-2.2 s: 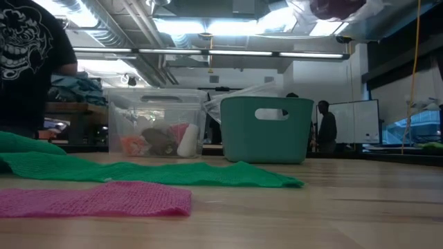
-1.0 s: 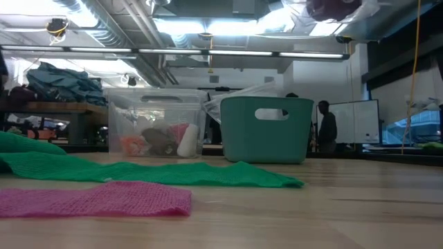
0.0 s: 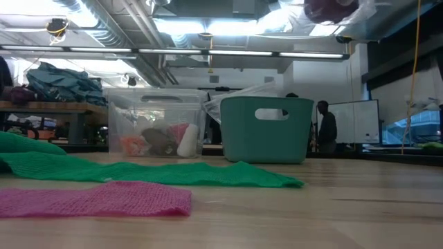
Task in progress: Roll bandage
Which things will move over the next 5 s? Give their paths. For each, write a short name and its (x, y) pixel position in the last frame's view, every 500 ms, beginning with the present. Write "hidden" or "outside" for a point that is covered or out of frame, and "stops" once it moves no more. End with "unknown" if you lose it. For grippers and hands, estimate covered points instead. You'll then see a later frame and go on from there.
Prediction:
maroon bandage roll: (331, 3) (333, 1) (334, 1) (329, 0) (327, 0) (327, 0) (328, 0) (329, 0) (305, 19) (266, 49) (260, 53)
clear plastic zip bag: (323, 0) (326, 0) (327, 0) (324, 0) (323, 0) (323, 0) (324, 0) (325, 0) (302, 12) (265, 30) (262, 32)

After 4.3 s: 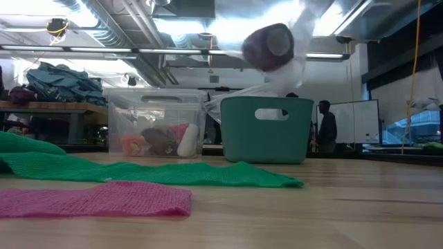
maroon bandage roll: (268, 47) (262, 51) (256, 55) (251, 59) (283, 49) (272, 58) (265, 61) (264, 54) (263, 48) (261, 48) (258, 47)
clear plastic zip bag: (267, 29) (264, 31) (261, 34) (258, 36) (278, 29) (271, 34) (265, 38) (264, 34) (263, 30) (261, 29) (259, 28)

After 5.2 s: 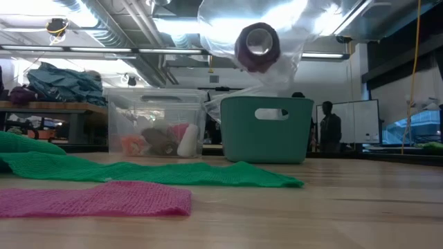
maroon bandage roll: (258, 47) (257, 42) (254, 46) (249, 55) (245, 59) (243, 59) (245, 54) (247, 49) (227, 52) (207, 55) (205, 50)
clear plastic zip bag: (258, 28) (256, 25) (254, 27) (251, 33) (250, 35) (250, 35) (250, 33) (251, 30) (241, 31) (232, 31) (230, 27)

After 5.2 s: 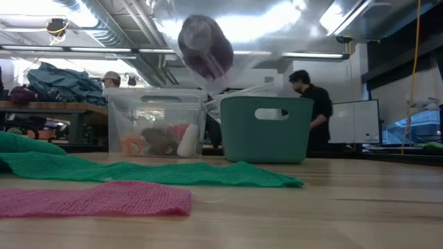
maroon bandage roll: (206, 47) (214, 50) (213, 41) (215, 43) (213, 41) (201, 45) (206, 40) (205, 35) (195, 32) (179, 17) (170, 7)
clear plastic zip bag: (230, 24) (239, 26) (240, 20) (237, 22) (234, 20) (227, 24) (229, 20) (228, 16) (221, 12) (209, 3) (206, 0)

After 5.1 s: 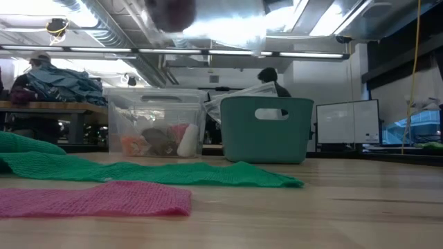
maroon bandage roll: (170, 7) (194, 35) (210, 50) (208, 46) (194, 40) (189, 42) (205, 61) (206, 59) (197, 42) (200, 46) (202, 46)
clear plastic zip bag: (206, 0) (219, 17) (227, 27) (225, 23) (220, 17) (218, 20) (228, 36) (229, 34) (223, 19) (224, 22) (225, 23)

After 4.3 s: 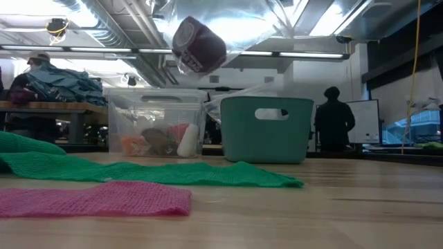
maroon bandage roll: (199, 46) (201, 46) (204, 46) (206, 46) (198, 46) (224, 66) (209, 55) (203, 42) (208, 41) (207, 39) (204, 36)
clear plastic zip bag: (223, 22) (225, 23) (227, 24) (228, 24) (223, 24) (240, 39) (231, 30) (224, 18) (222, 19) (219, 17) (213, 15)

